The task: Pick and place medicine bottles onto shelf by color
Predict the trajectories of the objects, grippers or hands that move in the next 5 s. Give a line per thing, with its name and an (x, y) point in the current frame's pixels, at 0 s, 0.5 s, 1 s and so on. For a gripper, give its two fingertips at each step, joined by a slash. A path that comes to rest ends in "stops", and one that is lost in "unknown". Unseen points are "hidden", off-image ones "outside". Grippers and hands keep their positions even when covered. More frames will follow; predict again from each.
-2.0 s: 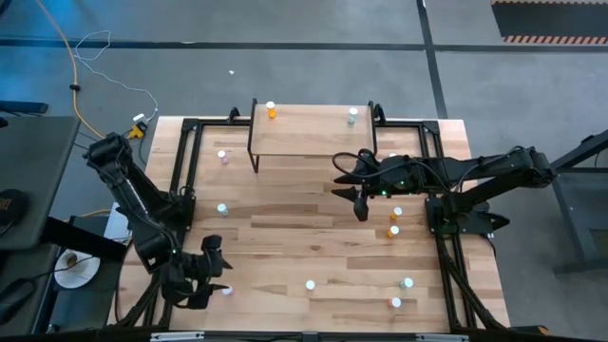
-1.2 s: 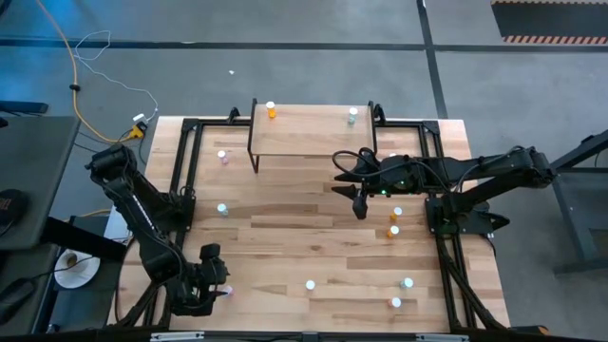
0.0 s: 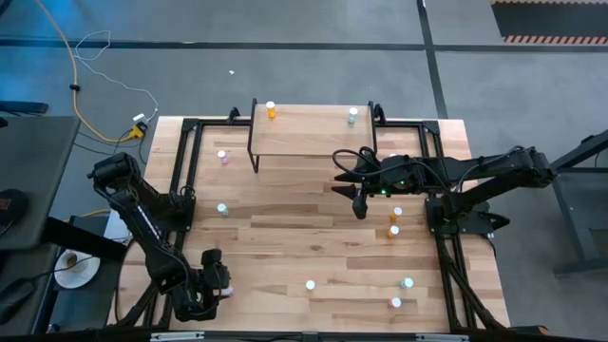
purple bottle with white cap: (228, 291) (228, 291) (228, 290) (228, 289) (232, 284) (251, 263) (270, 241) (287, 216) (293, 175) (298, 133) (299, 105)
robot's left gripper: (229, 279)/(228, 296) (229, 281)/(228, 294) (229, 282)/(228, 292) (229, 283)/(229, 291) (234, 278)/(234, 286) (253, 264)/(252, 272) (272, 243)/(272, 251) (292, 214)/(292, 222) (304, 179)/(304, 187) (302, 129)/(303, 137) (292, 86)/(295, 94)
robot's right gripper: (332, 188)/(334, 179) (332, 188)/(334, 179) (332, 188)/(334, 179) (332, 188)/(334, 179) (332, 188)/(334, 179) (332, 187)/(334, 178) (332, 171)/(335, 162) (336, 158)/(341, 150) (339, 153)/(343, 145) (342, 144)/(347, 136) (342, 144)/(347, 136)

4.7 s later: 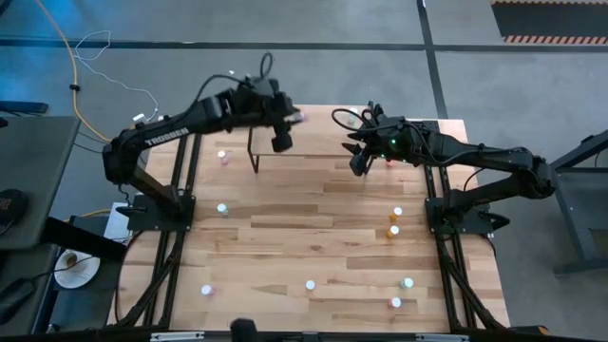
purple bottle with white cap: (300, 117) (299, 98) (297, 79) (296, 89) (294, 99) (295, 97) (297, 91) (296, 101) (294, 107) (294, 110) (295, 113)
robot's left gripper: (299, 112)/(301, 120) (290, 73)/(293, 82) (293, 74)/(296, 82) (296, 93)/(298, 100) (294, 102)/(296, 108) (290, 97)/(293, 104) (299, 86)/(302, 92) (294, 97)/(296, 103) (292, 109)/(294, 114) stops

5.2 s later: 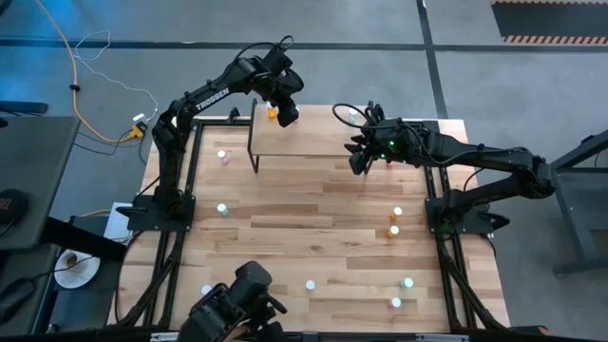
robot's left gripper: (294, 108)/(296, 113) (294, 108)/(296, 113) (292, 106)/(295, 114) (292, 103)/(296, 112) (294, 104)/(297, 113) (294, 103)/(297, 112) (293, 95)/(296, 104) (291, 111)/(293, 119) (294, 125)/(294, 133) (286, 143)/(286, 152) (273, 149)/(273, 159)
robot's right gripper: (345, 145)/(350, 139) (345, 145)/(350, 139) (345, 145)/(350, 139) (345, 145)/(350, 139) (345, 145)/(350, 139) (345, 145)/(350, 139) (345, 145)/(351, 139) (346, 147)/(351, 141) (355, 134)/(362, 128) (373, 120)/(380, 115) (383, 116)/(393, 110)

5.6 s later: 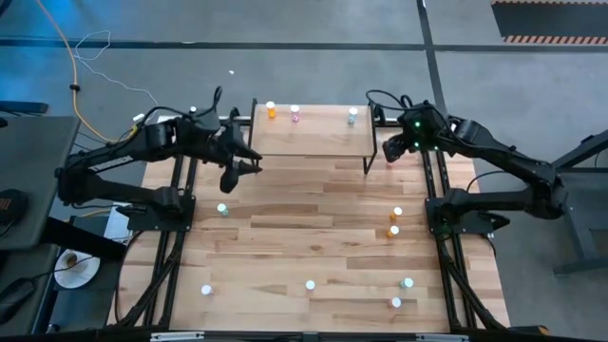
robot's right gripper: (383, 145)/(393, 140) (379, 183)/(387, 177) (383, 216)/(390, 210) (388, 192)/(398, 186) (398, 163)/(410, 159) (400, 145)/(412, 143) (397, 146)/(408, 144) (393, 152)/(404, 152) (390, 153)/(401, 153) stops

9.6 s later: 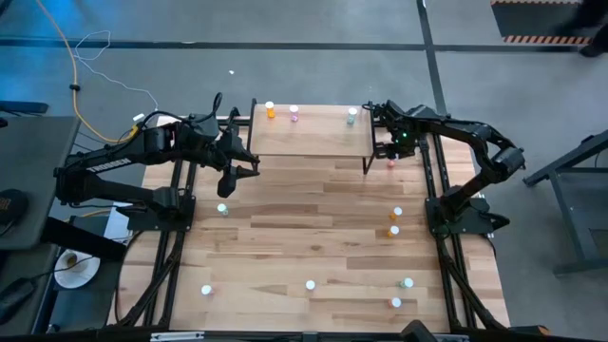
red bottle with white cap: (392, 160) (393, 158) (394, 154) (396, 152) (402, 148) hidden hidden hidden (393, 105) (377, 93) hidden
robot's right gripper: (391, 160)/(397, 159) (392, 157)/(398, 156) (393, 156)/(399, 155) (394, 154)/(400, 153) (398, 151)/(405, 150) (403, 149)/(409, 149) (403, 143)/(410, 143) (408, 125)/(414, 125) (394, 106)/(401, 105) (376, 96)/(383, 94) (354, 100)/(360, 98)

